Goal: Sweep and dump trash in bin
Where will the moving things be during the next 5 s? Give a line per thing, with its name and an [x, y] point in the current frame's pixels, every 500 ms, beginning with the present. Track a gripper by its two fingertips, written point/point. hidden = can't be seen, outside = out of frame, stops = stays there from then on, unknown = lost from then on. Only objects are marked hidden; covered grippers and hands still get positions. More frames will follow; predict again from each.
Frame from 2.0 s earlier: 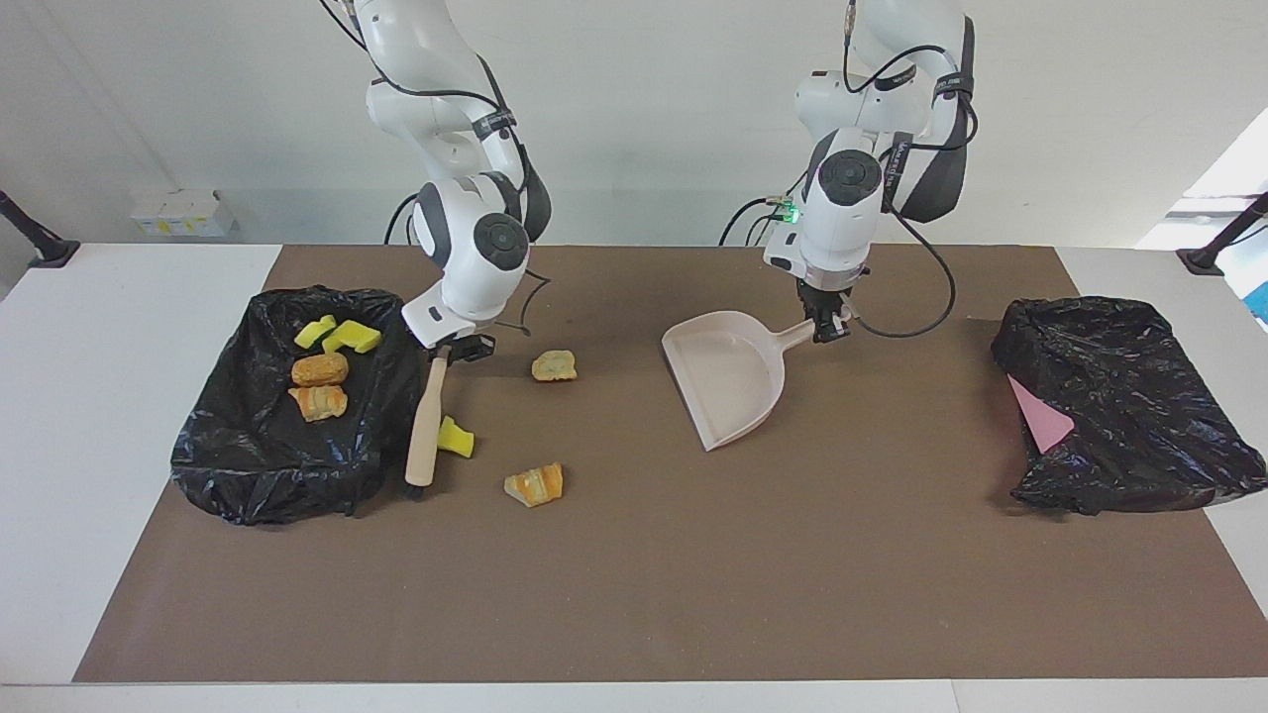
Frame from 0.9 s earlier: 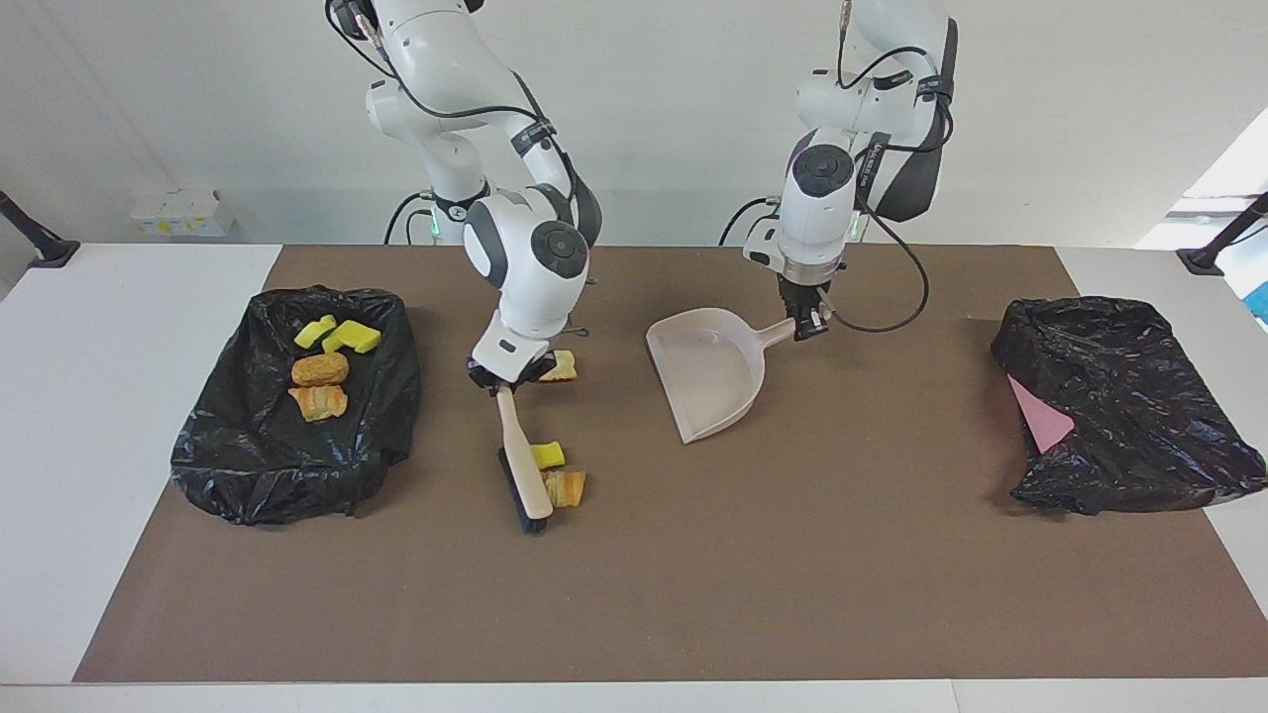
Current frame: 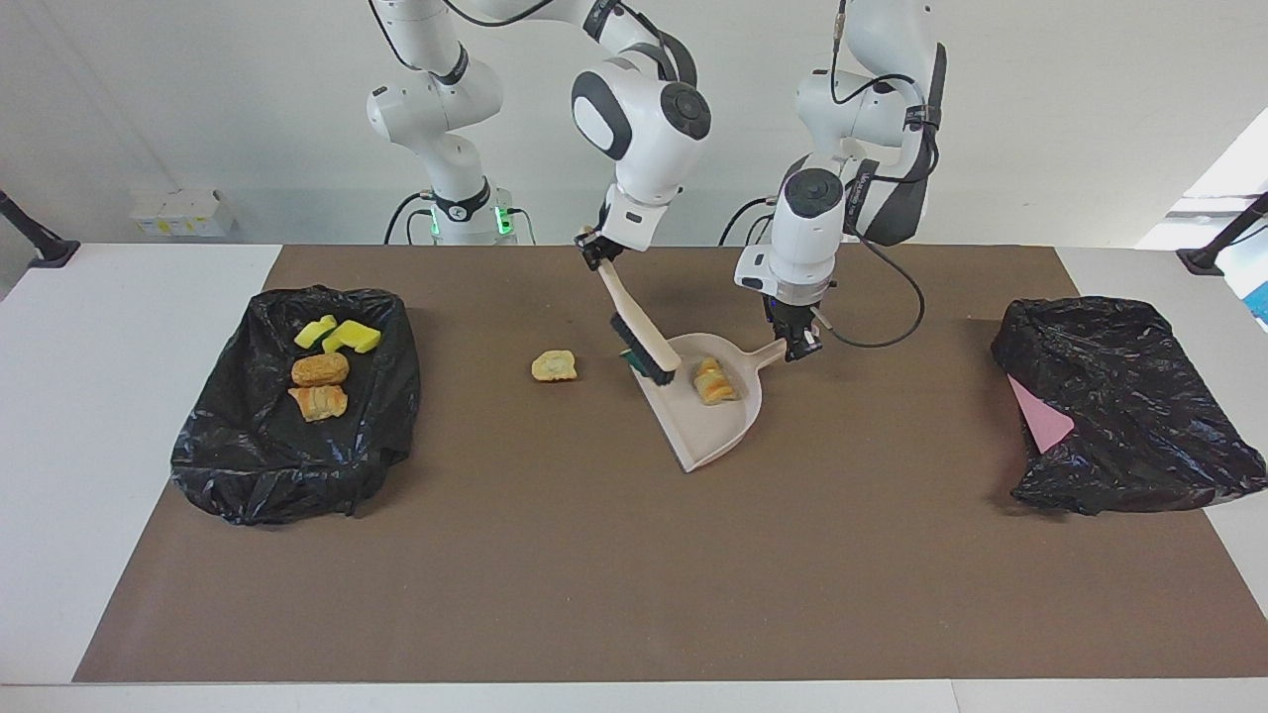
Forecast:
beige hand brush: [636, 323] [546, 337] [491, 345] [576, 337] [637, 328] [645, 308] [653, 287] [660, 277] stops
pale pink dustpan: [707, 396] [704, 389] [701, 382] [699, 379] [698, 380] [711, 394] [754, 406] [842, 405] [986, 386] [1077, 369] [1142, 362]
yellow sponge piece: [638, 362] [634, 371] [632, 376] [661, 380] [681, 389] [697, 406] [742, 418] [830, 417] [976, 400] [1066, 384] [1126, 374]
orange striped croissant piece: [713, 380] [712, 374] [709, 370] [707, 368] [708, 370] [724, 383] [769, 393] [858, 392] [1002, 374] [1095, 358] [1158, 349]
pale golden bread piece: [555, 364] [555, 364] [555, 364] [627, 358] [673, 357] [687, 370] [729, 381] [814, 378] [951, 356] [1038, 341] [1093, 332]
robot's left gripper: [780, 345]/[790, 359] [782, 349]/[790, 363] [780, 348]/[786, 363] [775, 346]/[781, 360] [776, 347]/[781, 361] [798, 360]/[805, 374] [874, 369]/[884, 385] [969, 355]/[981, 372] [1080, 341]/[1094, 357] [1191, 320]/[1207, 337] outside
robot's right gripper: [597, 274]/[609, 269] [526, 257]/[541, 257] [498, 278]/[513, 281] [562, 274]/[575, 275] [634, 274]/[648, 272] [639, 242]/[653, 241] [647, 222]/[660, 221] [658, 235]/[670, 235] [654, 241]/[667, 240] [647, 243]/[670, 242] [628, 259]/[670, 260]

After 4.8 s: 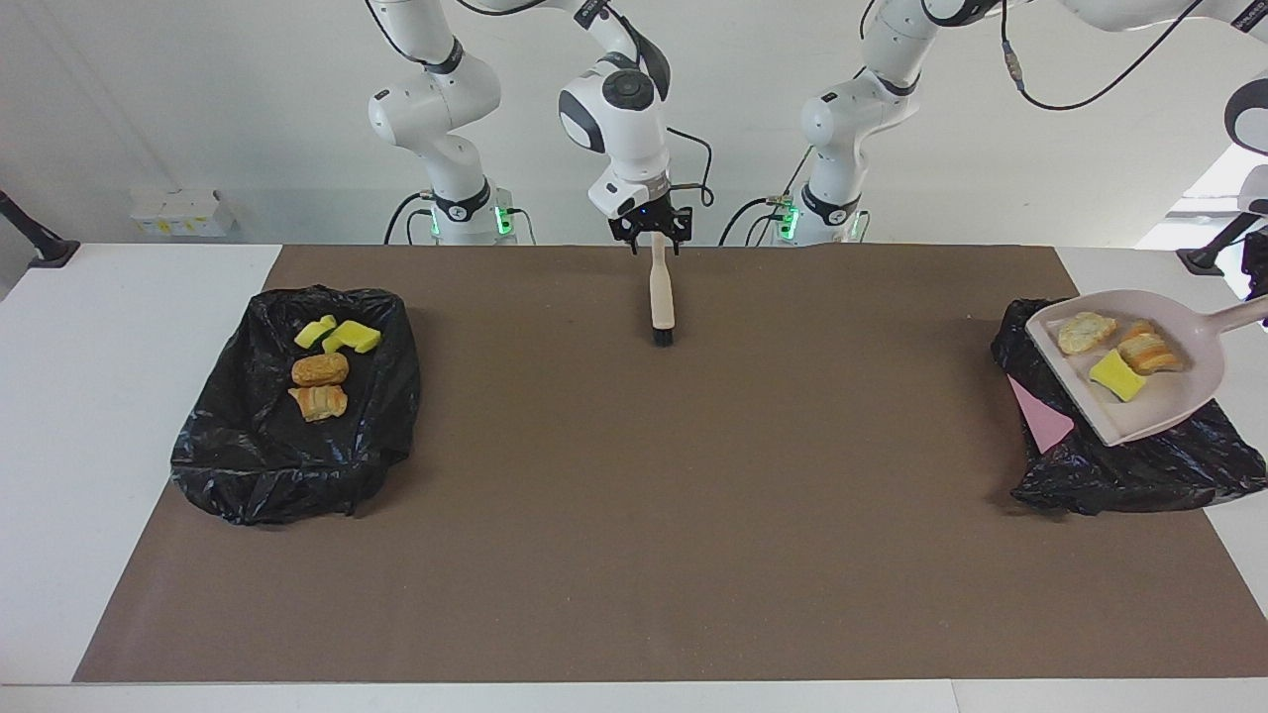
pale pink dustpan: [1131, 362] [1165, 362] [1193, 346] [1177, 335] [1067, 350] [957, 381] [843, 413] [742, 459] [706, 473] stops
yellow sponge piece: [1117, 374] [1143, 374] [1142, 393] [1141, 404] stops
orange striped croissant piece: [1149, 349] [1177, 349] [1144, 362] [1123, 370] hidden [1123, 370] stops
pale golden bread piece: [1086, 333] [1109, 331] [1079, 341] [1060, 347] hidden [1060, 347] stops
robot's left gripper: [1252, 304]/outside outside outside outside [1157, 248]/[1180, 261] [982, 278]/[1006, 284] [847, 306]/[869, 308] [735, 363]/[754, 365] [694, 384]/[713, 386] [688, 374]/[742, 378] [787, 382]/[845, 381]
robot's right gripper: [639, 251]/[676, 251] [582, 267]/[636, 272] [457, 257]/[521, 260] [402, 235]/[470, 242] [391, 236]/[460, 244] [369, 228]/[440, 237] [344, 233]/[416, 240] [328, 233]/[400, 241] stops

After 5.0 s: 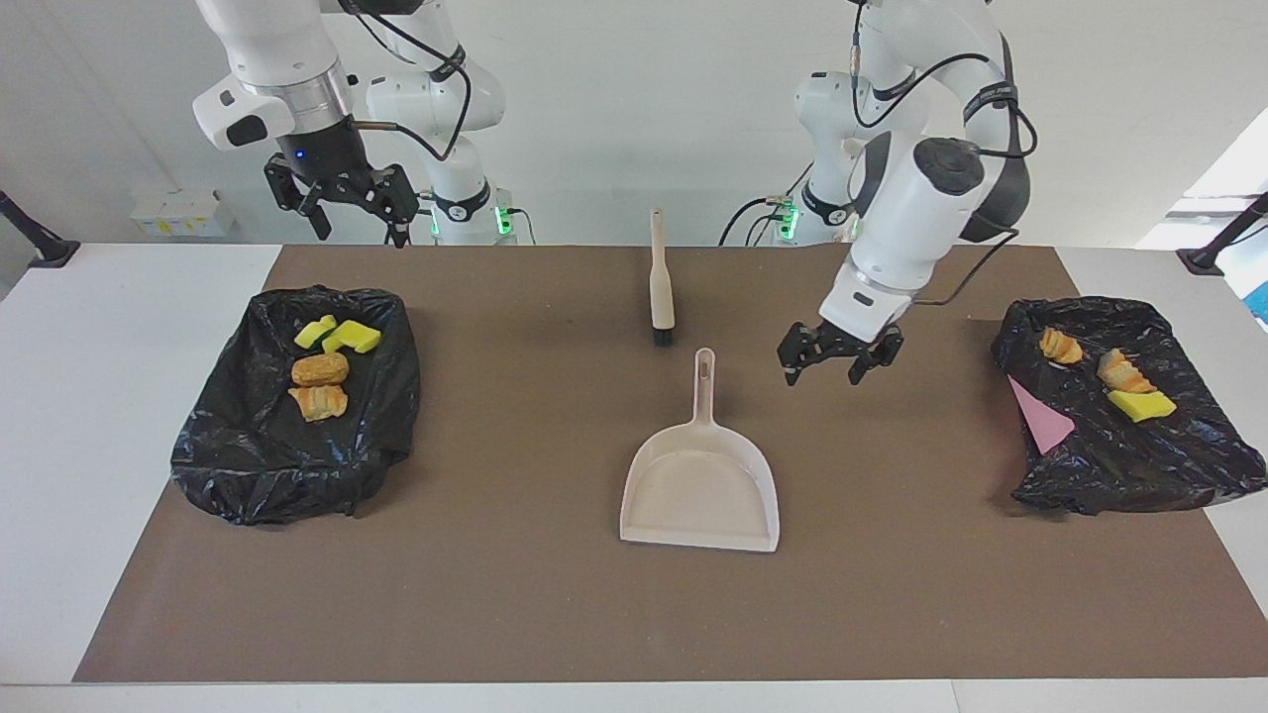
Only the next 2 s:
robot's left gripper: [783, 382]/[841, 381] [899, 368]/[959, 364] [976, 336]/[1037, 337] [968, 304]/[1032, 307] [976, 282]/[1044, 283]

